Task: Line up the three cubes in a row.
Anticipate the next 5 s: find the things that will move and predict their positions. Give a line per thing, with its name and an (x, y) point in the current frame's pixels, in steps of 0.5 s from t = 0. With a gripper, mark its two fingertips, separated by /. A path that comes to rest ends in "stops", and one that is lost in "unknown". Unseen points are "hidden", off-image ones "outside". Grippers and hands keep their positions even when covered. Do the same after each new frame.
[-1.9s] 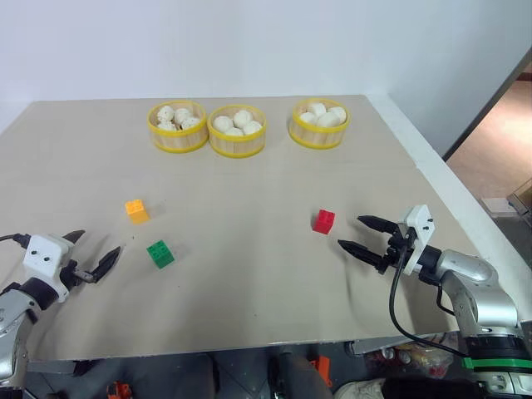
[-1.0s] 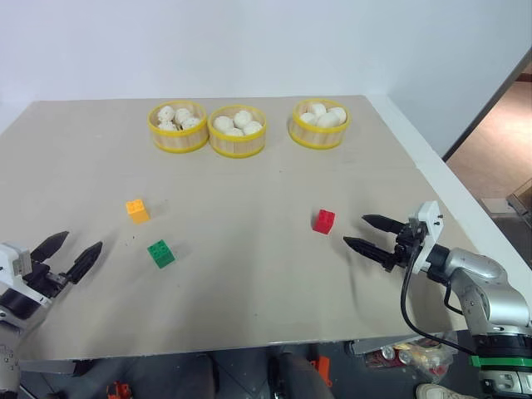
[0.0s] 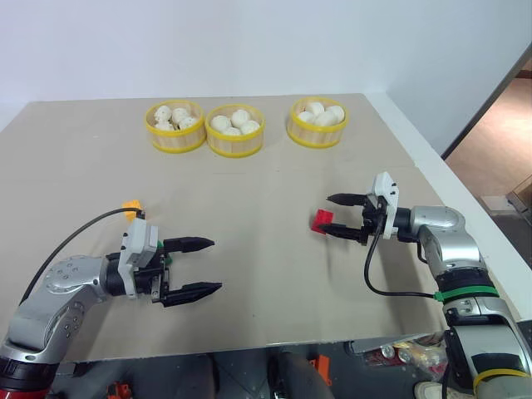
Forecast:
red toy block: (322, 221) (320, 222) (304, 230) (291, 237) stops
green toy block: (160, 254) (160, 254) hidden (159, 254) (159, 254) (157, 254) (158, 254) (158, 255) (179, 253) (224, 246) (250, 243)
left gripper: (214, 243)/(222, 284) (218, 244)/(224, 287) (218, 249)/(224, 292) (216, 256)/(222, 299) (215, 258)/(222, 302) (171, 224)/(189, 257) (161, 235)/(181, 263) (164, 243)/(177, 261) (187, 243)/(197, 257) (231, 236)/(239, 253) (255, 231)/(263, 250)
right gripper: (327, 198)/(318, 226) (314, 206)/(306, 228) (295, 217)/(293, 235) (280, 226)/(281, 243) (278, 224)/(282, 253) (278, 195)/(281, 230) (278, 189)/(277, 226) (279, 191)/(275, 228) (280, 190)/(276, 228) (284, 189)/(278, 228) (286, 188)/(279, 228)

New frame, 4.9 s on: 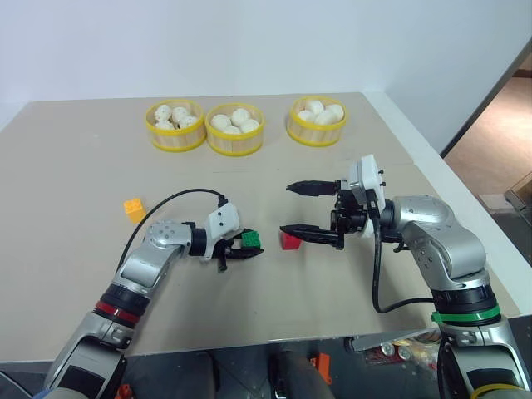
yellow toy block: (136, 210) (135, 210) (135, 210) (136, 210) (138, 210) (136, 210) (138, 211) (156, 220) (174, 229) (208, 248) (215, 250)
left gripper: (257, 233)/(264, 250) (248, 223)/(257, 247) (239, 213)/(249, 243) (185, 189)/(208, 210) (127, 174)/(159, 187) (124, 188)/(149, 206) (140, 202)/(159, 221) (157, 212)/(172, 230) (174, 223)/(185, 239) (209, 240)/(219, 260) (217, 241)/(226, 262)

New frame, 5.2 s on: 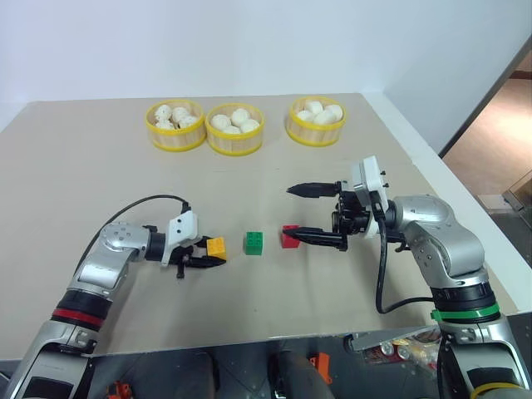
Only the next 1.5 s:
left gripper: (218, 240)/(227, 261) (214, 243)/(223, 263) (218, 239)/(220, 264) (197, 227)/(202, 262)

